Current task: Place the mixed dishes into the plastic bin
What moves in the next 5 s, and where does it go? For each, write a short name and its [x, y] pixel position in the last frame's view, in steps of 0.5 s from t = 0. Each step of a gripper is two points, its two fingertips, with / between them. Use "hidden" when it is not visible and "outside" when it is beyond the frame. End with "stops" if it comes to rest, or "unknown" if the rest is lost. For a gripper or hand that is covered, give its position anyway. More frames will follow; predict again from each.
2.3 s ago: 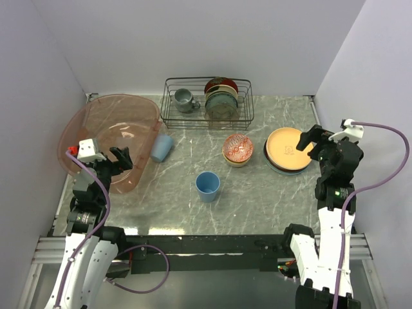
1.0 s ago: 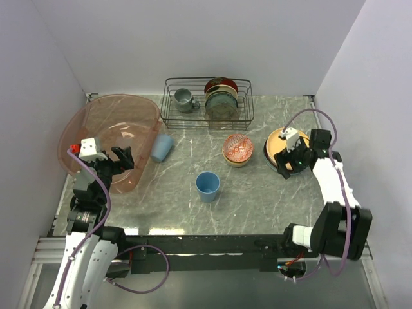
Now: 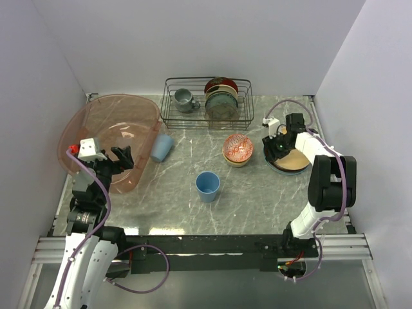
robot's left gripper: [104, 150]/[128, 146] [104, 149]/[128, 145] [104, 149]/[128, 145] [104, 149]/[128, 145] [104, 149]/[128, 145] [104, 149]/[128, 145] [104, 149]/[128, 145] [104, 149]/[128, 145] [104, 149]/[128, 145] [113, 147]/[136, 146] [169, 149]/[179, 145]
robot's right gripper: [266, 160]/[273, 156] [268, 159]/[270, 158] [267, 160]/[269, 159] [266, 161]/[269, 159] [266, 160]/[269, 159] [265, 161]/[268, 159] [265, 161]/[268, 160] [265, 161]/[268, 160] [267, 158]/[267, 158] [273, 153]/[273, 153] [274, 149]/[274, 149]

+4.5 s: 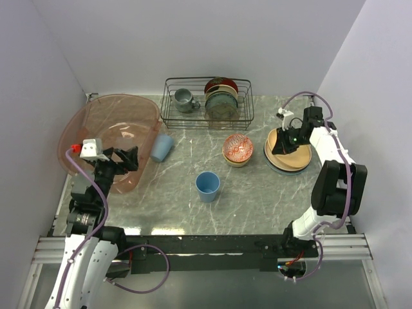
orange plate: [289, 147] [285, 145] [281, 147] [279, 147] [277, 147] [275, 146] [269, 145] [237, 156] [206, 156] [184, 144] [159, 127]
robot's left gripper: [113, 147]/[136, 146] [169, 149]/[179, 145] [235, 135]/[252, 121] [246, 148]/[263, 136] [251, 150]/[267, 138] [260, 148]/[265, 144] [254, 148]/[256, 146] [219, 150]/[220, 150] [182, 150]/[183, 150] [163, 147]/[165, 147] [143, 127]/[145, 126]
robot's right gripper: [273, 153]/[273, 153] [274, 149]/[274, 149] [272, 152]/[272, 152] [271, 153]/[271, 153] [270, 153]/[270, 153] [270, 156]/[270, 156] [265, 165]/[272, 153] [265, 157]/[275, 142] [268, 148]/[282, 138] [269, 150]/[283, 144] [271, 151]/[287, 143]

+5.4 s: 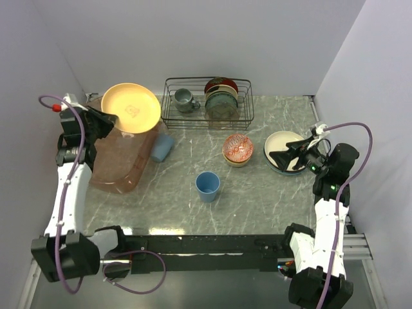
orange plate: [131, 108] [125, 113] [120, 118] [122, 124] [125, 128] [126, 132] [125, 134] stops
robot's left gripper: [114, 118]/[116, 116] [105, 123]/[106, 121] [107, 128]/[108, 126] [109, 131]/[110, 129] [110, 136]/[112, 132] [103, 136]/[113, 119] [96, 124]/[109, 108] [116, 144]/[132, 140] [122, 148]/[139, 145] [119, 152]/[137, 149] [117, 154]/[137, 151]
robot's right gripper: [270, 152]/[286, 143] [271, 151]/[287, 143] [272, 150]/[288, 144] [272, 150]/[288, 144] [272, 150]/[288, 144] [272, 150]/[289, 144] [274, 150]/[291, 144] [278, 149]/[297, 143] [275, 156]/[294, 149] [277, 163]/[296, 154] [269, 165]/[284, 156]

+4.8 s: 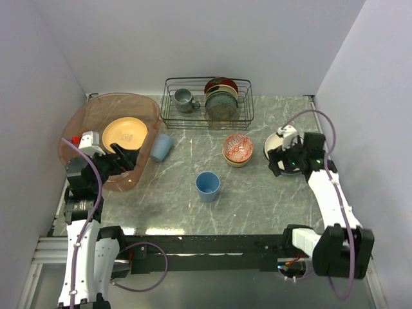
cream plate: [287, 151] [287, 151] [287, 151] [288, 151] [291, 148] [290, 140] [283, 140] [271, 145] [263, 151] [260, 156] [256, 159]
robot's left gripper: [118, 154]/[137, 150] [117, 154]/[136, 151] [116, 155]/[135, 150] [116, 155]/[135, 151] [116, 155]/[135, 151] [116, 158]/[135, 152] [125, 151]/[142, 148] [148, 157]/[159, 152] [187, 164]/[202, 159] [221, 161]/[243, 154] [222, 162]/[242, 157]
robot's right gripper: [270, 166]/[287, 156] [268, 167]/[279, 160] [271, 169]/[276, 165] [273, 163]/[274, 163] [275, 159]/[275, 158] [279, 156]/[279, 155] [274, 162]/[274, 162] [268, 172]/[268, 171] [264, 178]/[264, 178] [262, 183]/[262, 182] [259, 185]/[259, 184]

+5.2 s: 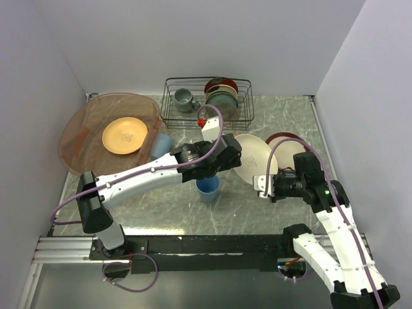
cream plate: [254, 160] [250, 160] [235, 157] [209, 156] [191, 151] [169, 139] [138, 123] [123, 120] [119, 120] [120, 121] [122, 127]
robot's left gripper: [221, 161]/[238, 157] [222, 161]/[234, 159] [220, 157]/[220, 157] [186, 155]/[187, 154] [167, 150]/[168, 150] [143, 139]/[143, 138] [118, 130]/[119, 130] [104, 128]/[105, 128] [103, 130]/[103, 129] [104, 130]/[104, 130] [106, 134]/[107, 134]
robot's right gripper: [257, 186]/[257, 185] [253, 185]/[253, 184] [248, 188]/[247, 179] [248, 182]/[252, 159] [253, 171]/[263, 151] [257, 167]/[270, 151] [259, 164]/[274, 148] stops

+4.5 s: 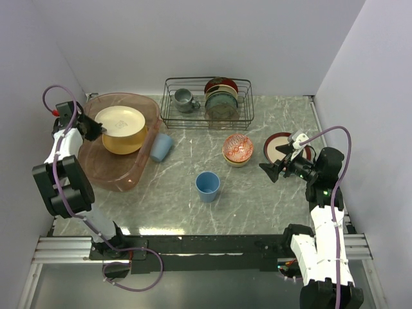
cream plate: [120, 121] [122, 127] [124, 131] stops
robot's left gripper: [104, 130]/[104, 130] [106, 135]/[107, 134] [106, 141]/[111, 134] [98, 137]/[111, 122] [93, 131]/[109, 116] [110, 132]/[129, 125] [129, 146]/[146, 145] stops
robot's right gripper: [260, 163]/[276, 147] [260, 163]/[276, 147] [260, 163]/[276, 147] [260, 162]/[276, 147] [261, 163]/[277, 147] [265, 161]/[282, 147] [267, 163]/[284, 150] [273, 163]/[291, 151] [279, 168]/[298, 159] [271, 168]/[281, 162] [270, 167]/[277, 161]

